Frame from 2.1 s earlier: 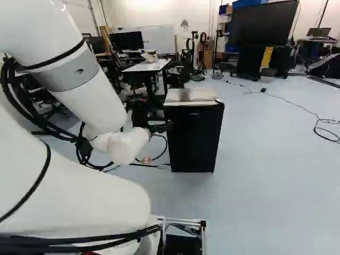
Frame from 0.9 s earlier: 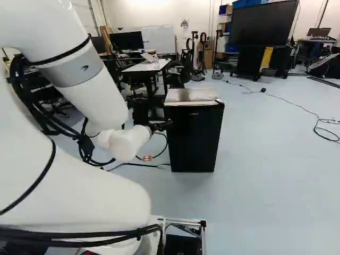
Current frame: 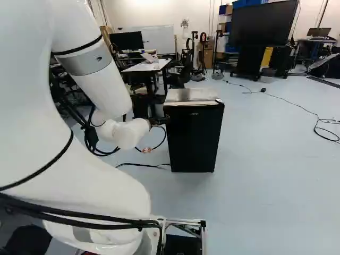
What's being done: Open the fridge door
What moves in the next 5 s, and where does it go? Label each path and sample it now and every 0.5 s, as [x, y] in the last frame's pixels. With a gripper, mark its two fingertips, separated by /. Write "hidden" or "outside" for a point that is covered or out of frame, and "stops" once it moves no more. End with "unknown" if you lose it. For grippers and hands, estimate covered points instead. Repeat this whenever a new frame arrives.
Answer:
black gripper with orange fingertips: [142, 115]/[169, 117] [143, 112]/[168, 116] [143, 108]/[168, 114] [144, 107]/[166, 114] [147, 107]/[166, 115] [150, 106]/[166, 117] [153, 106]/[165, 119] [155, 105]/[165, 121] [157, 103]/[165, 119] [160, 102]/[167, 118] [163, 101]/[170, 117]

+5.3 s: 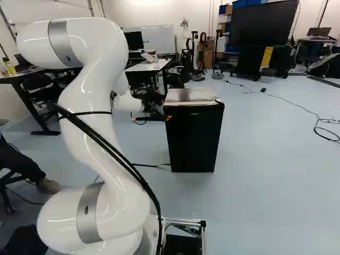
black mini fridge door: [193, 139] [193, 139] [193, 139] [193, 139] [193, 139] [194, 140] [194, 143] [195, 146] [196, 148] [200, 152] [204, 155]
black gripper with orange fingertips: [165, 101]/[172, 117] [166, 101]/[173, 117] [165, 103]/[171, 118] [165, 103]/[171, 119] [166, 103]/[172, 120] [167, 105]/[172, 122] [169, 109]/[173, 127] [170, 115]/[175, 134] [173, 121]/[179, 142] [179, 128]/[184, 150] [189, 134]/[191, 157]

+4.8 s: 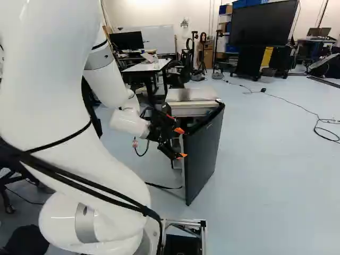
black mini fridge door: [202, 155] [206, 156] [209, 158] [215, 159] [221, 160] [226, 160] [232, 160] [237, 160] stops
black gripper with orange fingertips: [184, 132]/[188, 155] [195, 136]/[196, 160] [206, 139]/[204, 165] [218, 142]/[214, 169] [230, 143]/[223, 170] [237, 139]/[230, 164] [244, 135]/[236, 158] [250, 131]/[242, 153] [247, 130]/[240, 152] [236, 128]/[233, 151] [219, 125]/[223, 148]

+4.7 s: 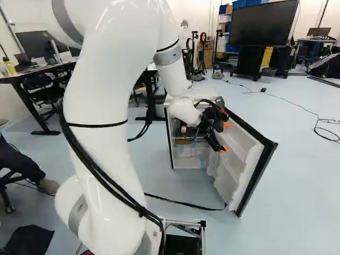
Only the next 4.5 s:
black gripper with orange fingertips: [231, 126]/[229, 150] [211, 125]/[219, 147] [206, 126]/[214, 145] [203, 125]/[214, 143] [195, 122]/[209, 138] [187, 119]/[204, 133] [174, 117]/[195, 127] [158, 119]/[185, 124] [147, 121]/[178, 124] [144, 122]/[174, 124]

